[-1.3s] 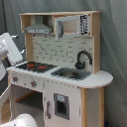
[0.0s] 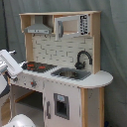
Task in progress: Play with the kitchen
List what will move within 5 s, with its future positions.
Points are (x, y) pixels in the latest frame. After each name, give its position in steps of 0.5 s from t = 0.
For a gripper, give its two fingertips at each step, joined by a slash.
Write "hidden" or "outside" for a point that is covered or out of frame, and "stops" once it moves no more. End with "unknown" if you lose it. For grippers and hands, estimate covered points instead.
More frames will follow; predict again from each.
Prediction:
white robot gripper: (15, 52)/(25, 63) (16, 61)/(26, 69) (16, 68)/(27, 75) (17, 77)/(27, 82) (19, 83)/(29, 88) (24, 85)/(35, 90) (26, 83)/(37, 88) (27, 83)/(37, 87) (29, 82)/(37, 85) (30, 82)/(36, 84) (31, 83)/(35, 84)

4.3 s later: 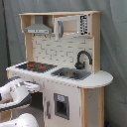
white robot gripper: (29, 82)/(36, 84) (31, 82)/(36, 84) (31, 82)/(35, 84) (31, 82)/(35, 84) (31, 81)/(36, 85) (31, 81)/(35, 85) (32, 81)/(35, 86) (32, 80)/(34, 86) (33, 80)/(34, 86) (33, 80)/(34, 87) (32, 78)/(34, 89)

